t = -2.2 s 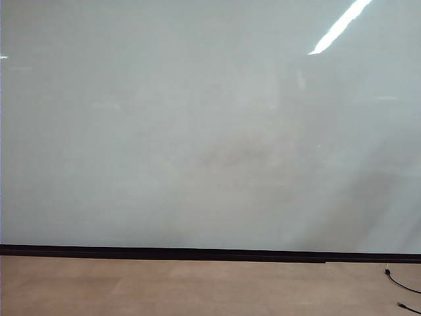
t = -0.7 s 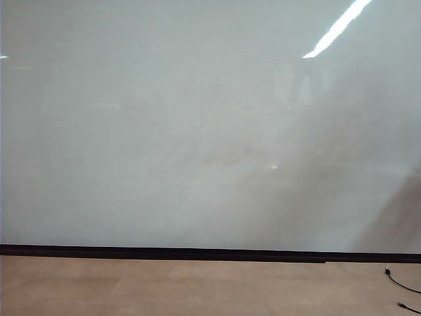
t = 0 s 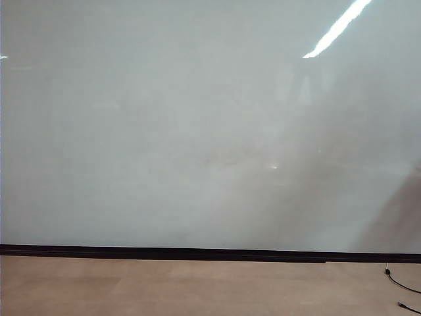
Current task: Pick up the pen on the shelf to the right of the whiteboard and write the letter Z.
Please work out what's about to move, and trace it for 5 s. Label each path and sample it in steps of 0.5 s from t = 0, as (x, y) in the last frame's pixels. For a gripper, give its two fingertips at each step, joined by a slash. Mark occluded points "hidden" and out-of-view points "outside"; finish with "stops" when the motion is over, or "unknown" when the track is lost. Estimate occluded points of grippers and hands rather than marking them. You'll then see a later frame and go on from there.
robot's right gripper: outside outside outside outside outside outside outside outside outside outside (373, 81)/(378, 82)

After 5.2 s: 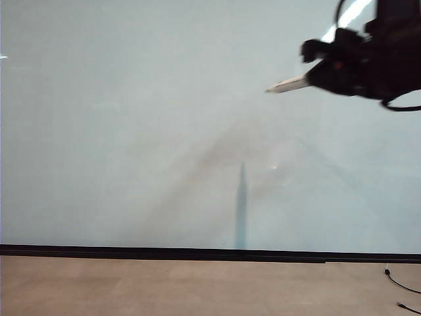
white marker pen: (292, 84) (225, 93) (219, 88) (218, 85) (222, 84) (245, 84) (259, 85) (228, 103) (214, 114) (211, 124) (216, 119)
robot's right gripper: (308, 79)/(312, 79) (237, 91)/(240, 92) (225, 80)/(229, 81) (229, 84)/(233, 85) (234, 83)/(237, 84) (250, 81)/(254, 82) (270, 81)/(274, 81) (236, 97)/(240, 97) (225, 106)/(228, 105) (221, 116)/(224, 115) (227, 110)/(230, 109)

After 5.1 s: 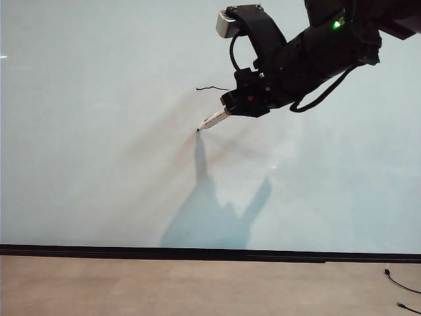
white marker pen: (216, 118) (219, 113) (223, 106) (230, 98) (237, 88) (242, 81) (246, 76) (217, 98) (209, 114) (211, 121) (216, 121)
robot's right gripper: (227, 110)/(230, 109) (229, 107)/(232, 106) (235, 98)/(238, 97) (241, 89)/(244, 88) (250, 77)/(253, 76) (255, 69)/(258, 68) (259, 65)/(263, 64) (229, 92)/(233, 91) (225, 119)/(228, 119) (221, 117)/(225, 116) (226, 117)/(229, 117)

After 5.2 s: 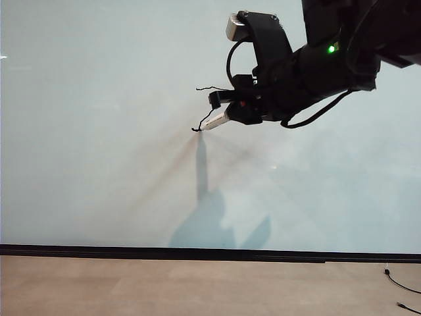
white marker pen: (218, 120) (239, 117) (243, 116) (245, 116) (257, 102) (273, 82) (290, 70) (311, 73) (341, 75) (384, 80) (417, 90)
robot's right gripper: (229, 116)/(233, 116) (251, 110)/(255, 110) (255, 109)/(258, 109) (257, 109)/(261, 108) (265, 106)/(268, 105) (263, 82)/(267, 82) (313, 60)/(317, 60) (346, 55)/(350, 55) (381, 49)/(385, 50) outside outside

